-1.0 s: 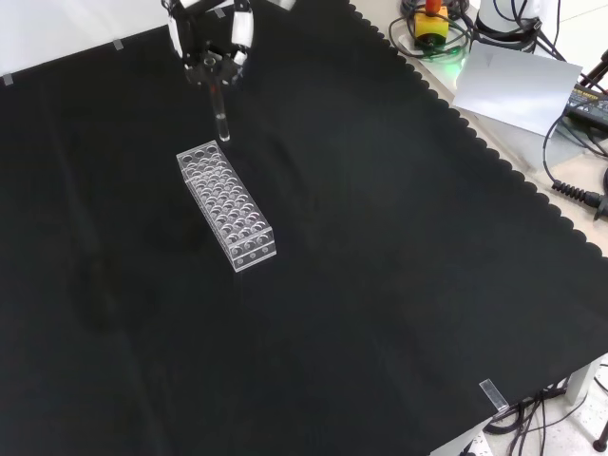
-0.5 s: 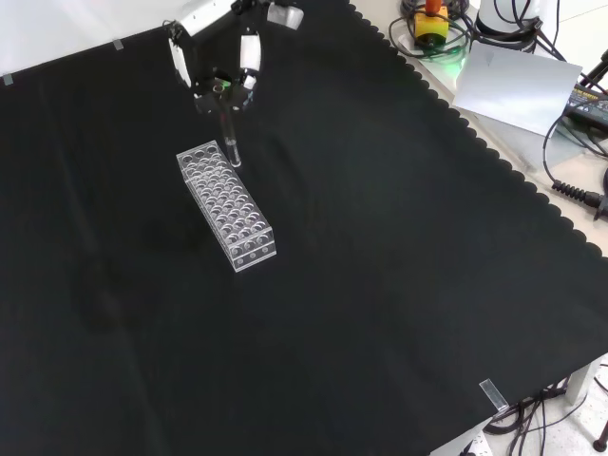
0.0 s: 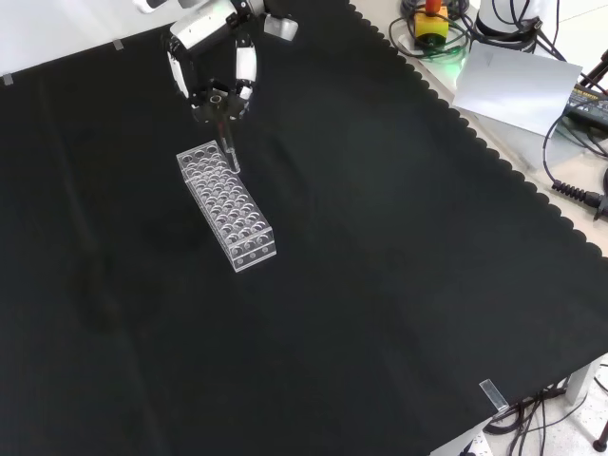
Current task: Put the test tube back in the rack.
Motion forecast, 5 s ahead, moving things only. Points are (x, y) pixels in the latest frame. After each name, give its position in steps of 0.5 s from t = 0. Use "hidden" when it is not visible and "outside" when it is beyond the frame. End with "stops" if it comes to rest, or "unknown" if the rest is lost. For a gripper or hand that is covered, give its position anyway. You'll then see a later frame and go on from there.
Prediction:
clear glass test tube: (226, 136) (219, 142) (213, 150) (207, 160) (208, 187) (209, 189) (210, 189) (212, 187) (213, 186) (213, 187) (211, 190)
robot's hand: (228, 107) (221, 115) (214, 125) (209, 134) (209, 165) (212, 170) (210, 163) (214, 161) (215, 163) (214, 165) (211, 167)

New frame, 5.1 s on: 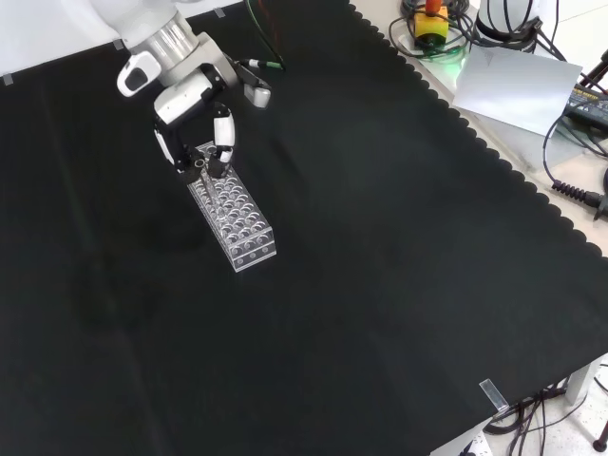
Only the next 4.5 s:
clear glass test tube: (210, 191) (215, 196) (217, 199) (218, 200) (219, 204) (224, 211) (230, 216) stops
robot's hand: (211, 169) (217, 175) (221, 177) (221, 179) (222, 181) (226, 193) (234, 199) (241, 201) (232, 208) (227, 200)

